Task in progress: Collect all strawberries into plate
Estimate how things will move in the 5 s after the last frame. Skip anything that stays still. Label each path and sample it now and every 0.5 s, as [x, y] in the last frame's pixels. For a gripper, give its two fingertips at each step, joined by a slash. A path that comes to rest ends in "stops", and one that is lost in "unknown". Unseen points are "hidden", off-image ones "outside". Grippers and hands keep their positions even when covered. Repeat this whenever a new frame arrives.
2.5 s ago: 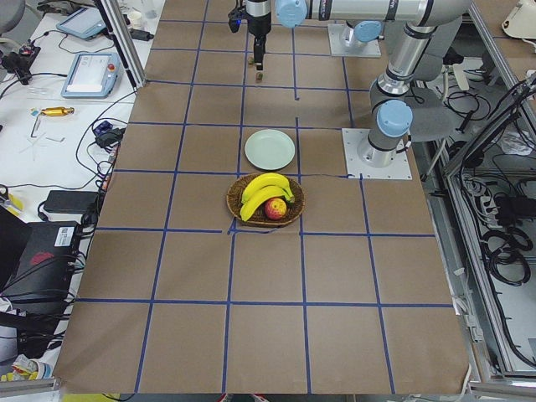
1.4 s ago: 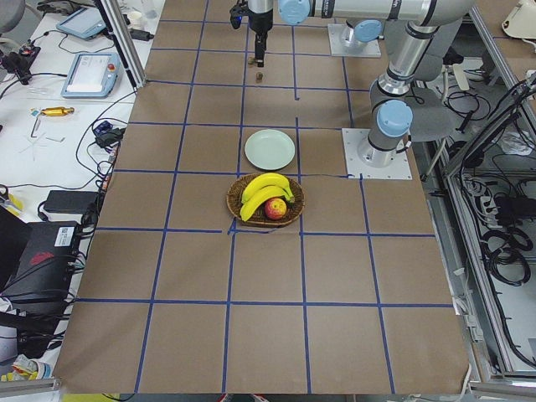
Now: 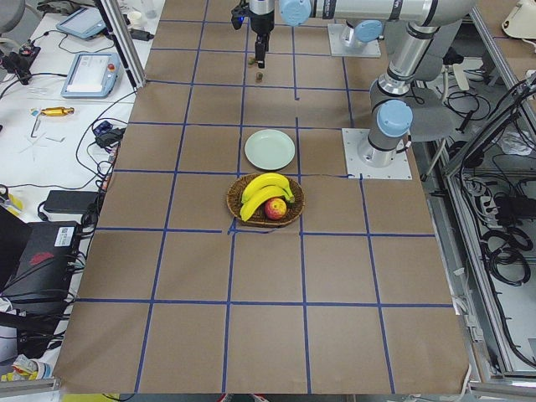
robot's right gripper: outside outside [254, 3]/outside [254, 21]/[252, 11] [249, 42]/[247, 32] [252, 53]/[248, 43] [251, 59]/[248, 50] [251, 63]/[247, 54] [251, 65]/[248, 57] [252, 66]/[249, 60] [250, 65]/[248, 61]

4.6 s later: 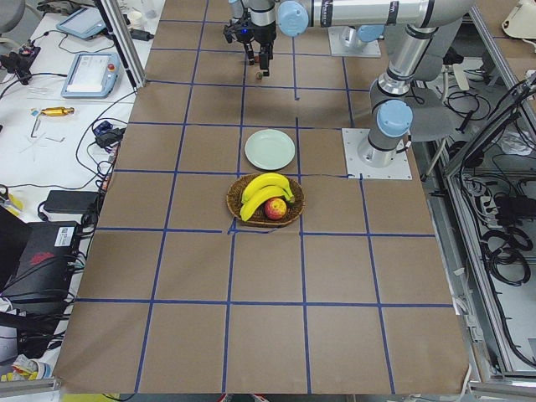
small strawberry: [253, 61] [254, 59] hidden hidden hidden hidden [256, 91] stops
robot's right gripper: [251, 66]/[249, 61] [249, 64]/[248, 61] [243, 53]/[241, 49] [243, 56]/[241, 52] [252, 77]/[249, 73] [256, 93]/[253, 89] [258, 97]/[255, 93] [260, 95]/[253, 86] [256, 79]/[247, 67] [257, 71]/[250, 59] [258, 75]/[258, 62]

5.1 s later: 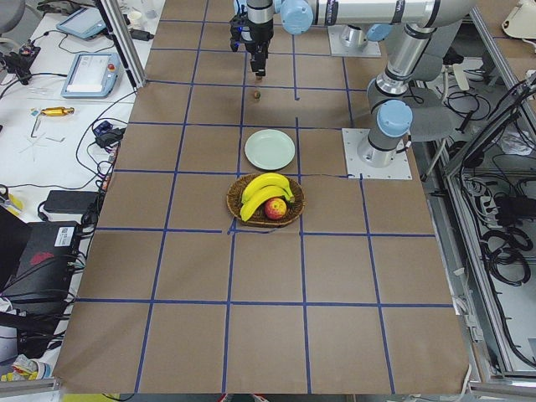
small strawberry: [259, 76] [259, 76] [259, 76] [259, 76] [259, 75] [256, 67] [255, 63] [256, 77] [258, 92] [258, 99] [258, 102]
robot's right gripper: [258, 77]/[260, 64] [258, 80]/[263, 67] [262, 83]/[267, 70] [259, 83]/[263, 73] [260, 81]/[262, 75] [254, 76]/[256, 71] [246, 65]/[248, 61] [254, 78]/[254, 73] [262, 97]/[262, 92] [265, 103]/[264, 97] [266, 104]/[265, 96]

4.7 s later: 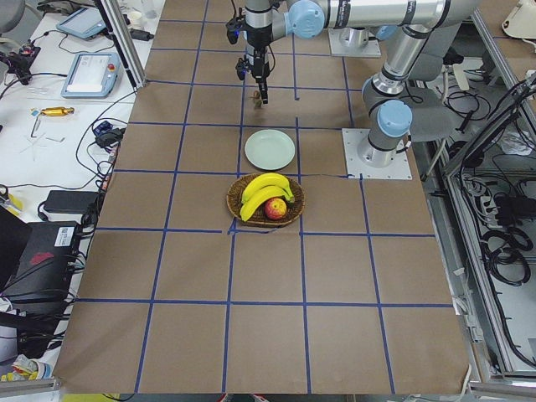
robot's right gripper: [266, 105]/[265, 98] [269, 97]/[267, 86] [259, 63]/[256, 51] [252, 45]/[249, 33] [255, 52]/[253, 41] [259, 62]/[258, 51] [261, 64]/[259, 53] [261, 65]/[260, 57] [259, 62]/[259, 59] [250, 49]/[250, 46] [248, 50]/[247, 47]

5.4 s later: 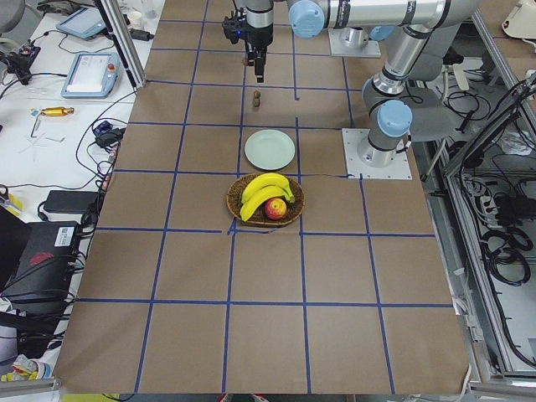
red strawberry: [245, 62] [248, 82] [250, 93] [251, 104] [251, 111] [249, 112] stops
robot's left gripper: [261, 83]/[262, 67] [261, 83]/[262, 67] [261, 84]/[262, 67] [261, 84]/[262, 67] [261, 85]/[263, 68] [261, 85]/[263, 68] [262, 85]/[263, 68] [265, 93]/[266, 76] [258, 95]/[257, 79] [254, 97]/[253, 81] [251, 99]/[249, 83]
robot's right gripper: [252, 68]/[251, 65] [255, 91]/[254, 88] [259, 104]/[258, 101] [262, 108]/[261, 105] [264, 111]/[262, 106] [269, 94]/[265, 83] [258, 64]/[255, 52] [243, 30]/[243, 19] [243, 8]/outside [246, 1]/outside [249, 3]/outside

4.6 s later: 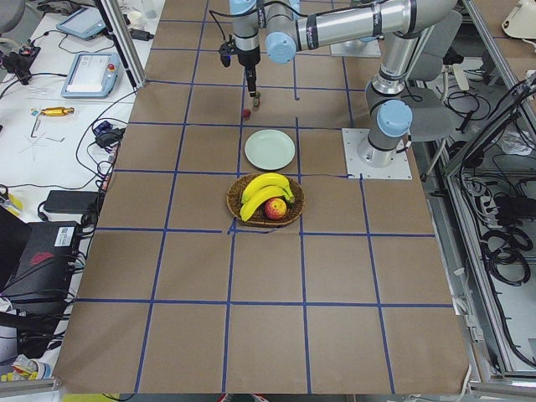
robot's left gripper: [254, 98]/[252, 81] [250, 99]/[248, 84] [242, 106]/[240, 90] [238, 116]/[235, 100] [240, 119]/[236, 103] [241, 119]/[238, 104] [243, 120]/[240, 105] [246, 120]/[244, 107] [248, 121]/[246, 111] [247, 117]/[246, 112] [246, 121]/[247, 116]
robot's right gripper: [246, 1]/outside [249, 4]/outside [252, 8]/outside [254, 10]/outside [256, 15]/[256, 3] stops

